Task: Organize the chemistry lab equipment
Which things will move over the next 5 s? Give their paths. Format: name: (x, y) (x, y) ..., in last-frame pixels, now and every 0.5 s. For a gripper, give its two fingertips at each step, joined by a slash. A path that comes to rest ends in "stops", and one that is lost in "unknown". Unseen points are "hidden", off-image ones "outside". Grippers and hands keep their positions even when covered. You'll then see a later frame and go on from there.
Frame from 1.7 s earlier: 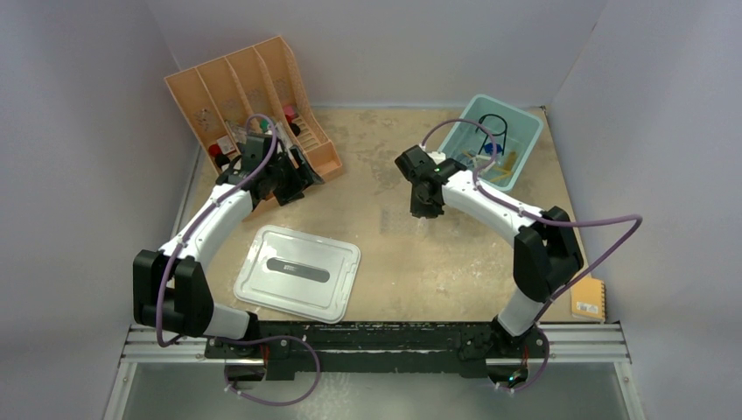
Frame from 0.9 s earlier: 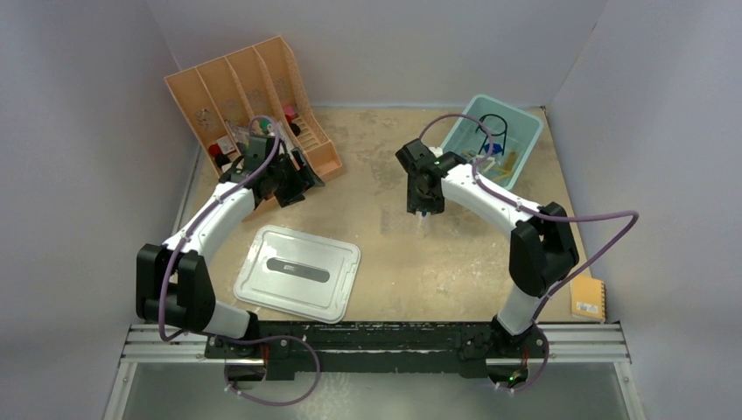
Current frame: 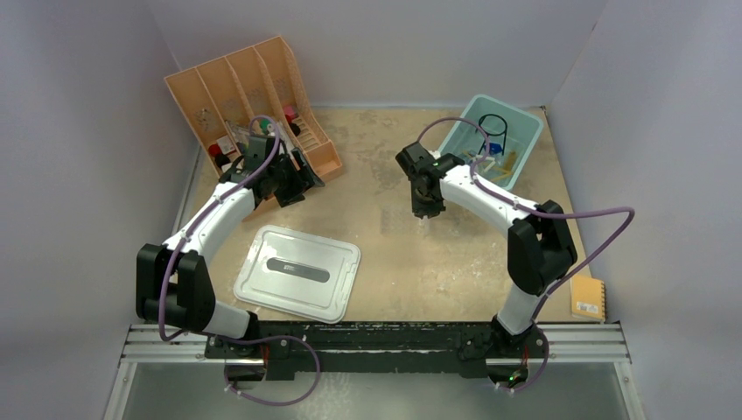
white plastic lid: (297, 273) (297, 273) (297, 273) (297, 273) (297, 273) (297, 273) (307, 278) (318, 277) (323, 260) (316, 236) (314, 217)
robot's left gripper: (304, 196)/(323, 184) (304, 196)/(322, 184) (292, 196)/(311, 184) (258, 184)/(278, 170) (247, 184)/(267, 169) (246, 185)/(267, 169) (237, 188)/(257, 171) (238, 225)/(259, 205) (246, 244)/(268, 223) (250, 244)/(272, 221) (286, 214)/(292, 208)
robot's right gripper: (425, 215)/(427, 215) (419, 213)/(433, 213) (396, 192)/(412, 189) (332, 232)/(341, 222) (319, 236)/(322, 232) (313, 240)/(318, 231) (313, 236)/(313, 236) (339, 253)/(339, 253) (346, 233)/(346, 233) (341, 211)/(341, 211) (341, 204)/(341, 204)

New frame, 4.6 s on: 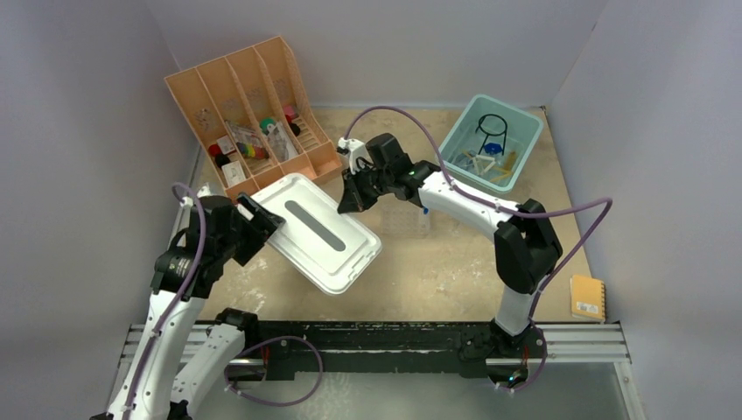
white plastic lid: (314, 231) (314, 212) (336, 159) (371, 112) (381, 99) (453, 94) (487, 124) (496, 133) (494, 140) stops
robot's left gripper: (263, 241)/(283, 219) (291, 204)/(293, 201) (312, 145)/(314, 142) (343, 98)/(342, 95) (356, 92)/(354, 79) (359, 107)/(363, 89) (380, 129)/(399, 115) (404, 143)/(424, 134) (417, 150)/(436, 138) (416, 150)/(435, 139) (425, 157)/(444, 147)
robot's right gripper: (340, 209)/(340, 209) (344, 200)/(344, 200) (388, 134)/(402, 134) (406, 104)/(410, 108) (421, 96)/(421, 97) (484, 89)/(484, 92) (512, 122)/(513, 126) (520, 137)/(521, 141) (516, 140)/(523, 163) (522, 158)/(536, 180) (517, 171)/(522, 178)

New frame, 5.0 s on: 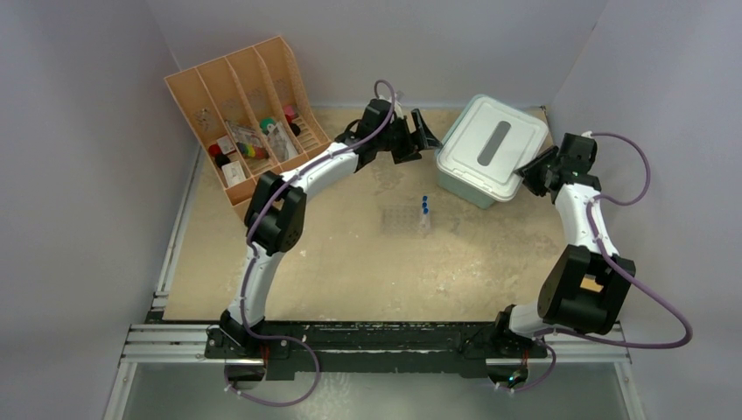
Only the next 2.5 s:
robot's left gripper: (422, 156)/(442, 146) (426, 161)/(447, 152) (423, 158)/(441, 150) (419, 153)/(438, 146) (399, 149)/(422, 146) (318, 151)/(351, 149)
robot's right gripper: (518, 172)/(523, 179) (514, 165)/(518, 170) (511, 158)/(522, 171) (500, 143)/(519, 153) (498, 141)/(512, 147) (502, 140)/(529, 150)

